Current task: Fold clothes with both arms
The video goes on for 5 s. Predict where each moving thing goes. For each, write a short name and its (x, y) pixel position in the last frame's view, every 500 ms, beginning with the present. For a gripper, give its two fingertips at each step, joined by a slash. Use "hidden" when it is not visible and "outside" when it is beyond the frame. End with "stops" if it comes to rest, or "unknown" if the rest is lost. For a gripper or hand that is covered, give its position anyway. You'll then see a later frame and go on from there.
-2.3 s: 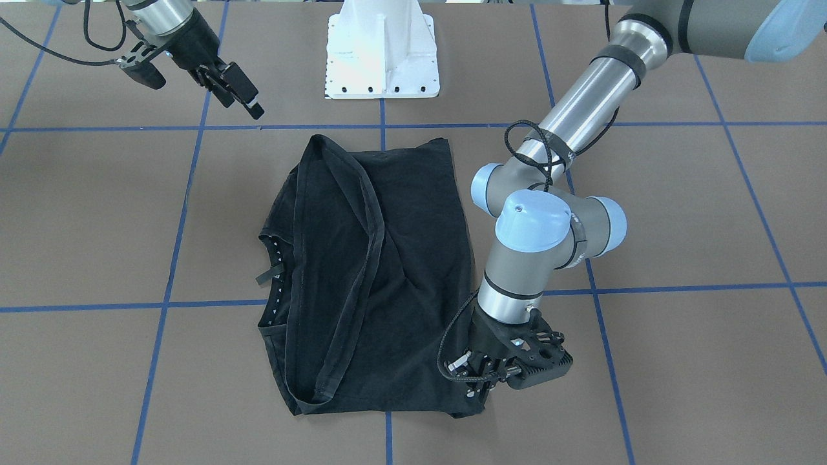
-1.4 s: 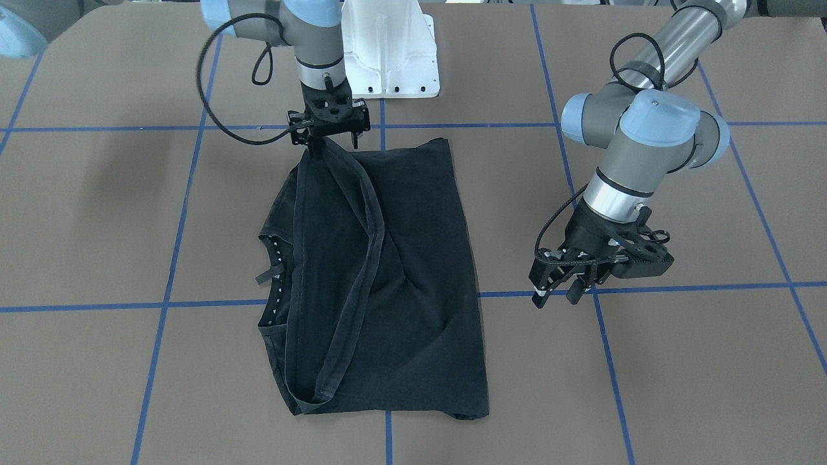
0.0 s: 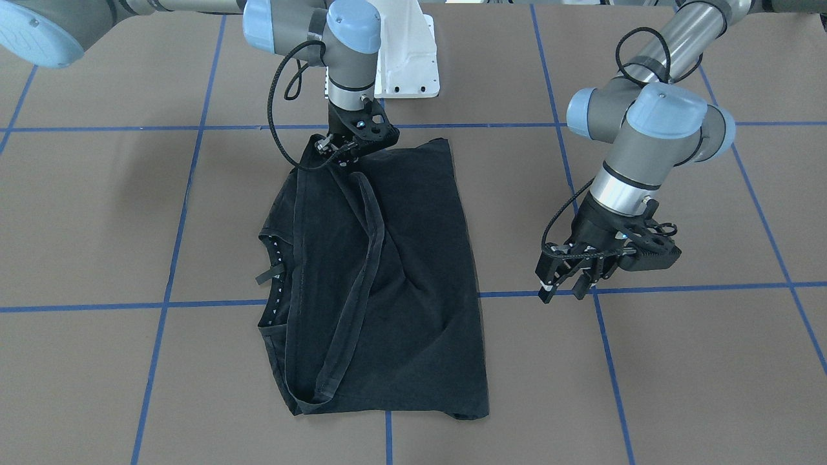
dark T-shirt: (373, 282) (371, 280) (368, 279) (366, 278) (366, 278) (366, 278) (366, 278) (366, 278) (366, 278) (360, 270) (354, 262)
robot's left gripper: (575, 298)/(543, 301) (573, 297)/(542, 299) (571, 295)/(539, 297) (571, 294)/(539, 296) (571, 293)/(539, 296) (570, 292)/(538, 295) (570, 292)/(538, 295) (570, 292)/(538, 295) (569, 292)/(537, 294) (548, 267)/(518, 270) (472, 184)/(451, 186)
robot's right gripper: (347, 172)/(347, 172) (325, 159)/(325, 159) (281, 152)/(281, 152) (304, 144)/(272, 144) (323, 160)/(286, 146) (314, 181)/(288, 161) (311, 185)/(289, 166) (306, 184)/(295, 174) (300, 178)/(299, 177) (290, 165)/(289, 164) (286, 154)/(286, 154)

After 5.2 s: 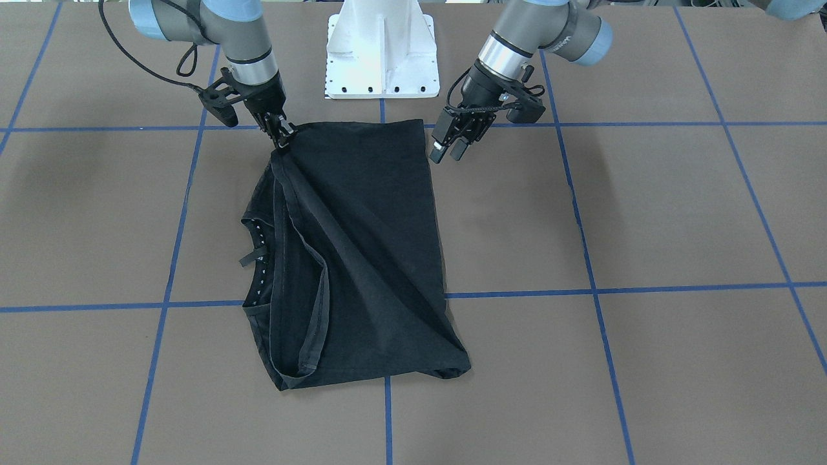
dark T-shirt: (351, 258) (351, 258) (351, 258) (351, 258) (351, 258) (351, 258) (351, 257) (350, 259) (352, 284) (355, 309) (355, 319)
robot's left gripper: (452, 161)/(433, 163) (441, 140)/(422, 143) (433, 130)/(414, 134) (425, 130)/(409, 133) (415, 130)/(414, 130) (410, 112)/(409, 112) (412, 106)/(411, 106) (417, 144)/(417, 144) (416, 224)/(415, 224) (475, 350)/(469, 355) (494, 363)/(467, 384)
robot's right gripper: (284, 154)/(283, 153) (286, 152)/(285, 151) (287, 152)/(286, 151) (287, 152)/(286, 151) (287, 152)/(286, 152) (284, 147)/(283, 146) (268, 143)/(267, 142) (259, 167)/(258, 166) (266, 249)/(265, 248) (273, 371)/(270, 369) (298, 401)/(270, 383)

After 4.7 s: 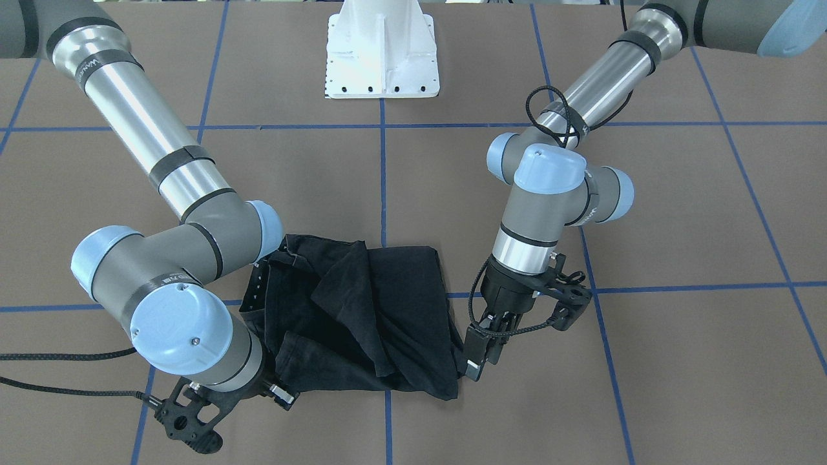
robot's left gripper: (486, 365)/(473, 376) (496, 361)/(466, 383) (534, 328)/(502, 342) (591, 295)/(561, 305) (614, 273)/(586, 282) stops
robot's right gripper: (279, 389)/(270, 383) (314, 399)/(276, 374) (354, 293)/(310, 271) (363, 230)/(323, 216) (367, 235)/(331, 235) (368, 247)/(335, 250) (367, 253)/(336, 257) (377, 253)/(348, 256) (375, 255)/(352, 258) (369, 257)/(349, 260) (357, 262)/(356, 262)

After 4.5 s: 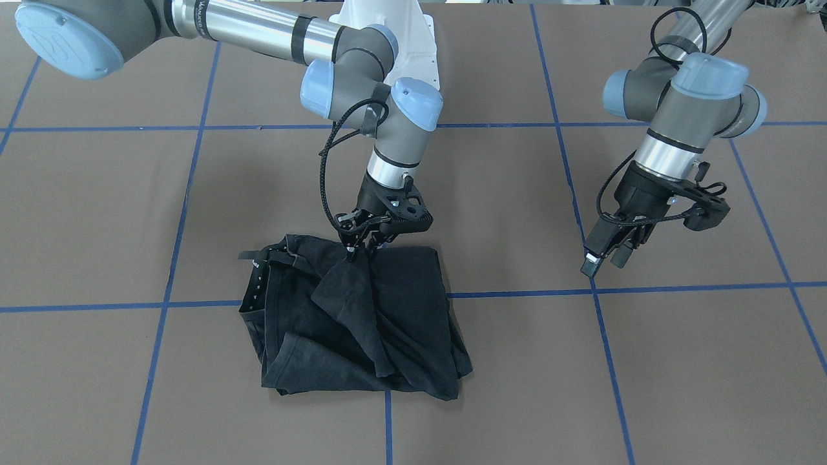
dark T-shirt: (355, 319) (355, 319) (356, 321) (358, 325) (353, 330) (346, 335) (340, 341) stops
robot's left gripper: (615, 268)/(587, 276) (614, 268)/(585, 275) (612, 267)/(584, 275) (609, 263)/(580, 271) (606, 256)/(577, 265) (607, 256)/(578, 264) (606, 256)/(577, 264) (606, 250)/(573, 255) (641, 229)/(595, 221) (758, 223)/(702, 204) outside/(790, 187)
robot's right gripper: (369, 257)/(349, 260) (357, 263)/(356, 263) (330, 284)/(329, 284) (271, 342)/(270, 342) (241, 384)/(239, 384) (251, 393)/(226, 406) (262, 348)/(205, 377) (254, 292)/(196, 312) (170, 264)/(107, 268) (34, 240)/outside outside

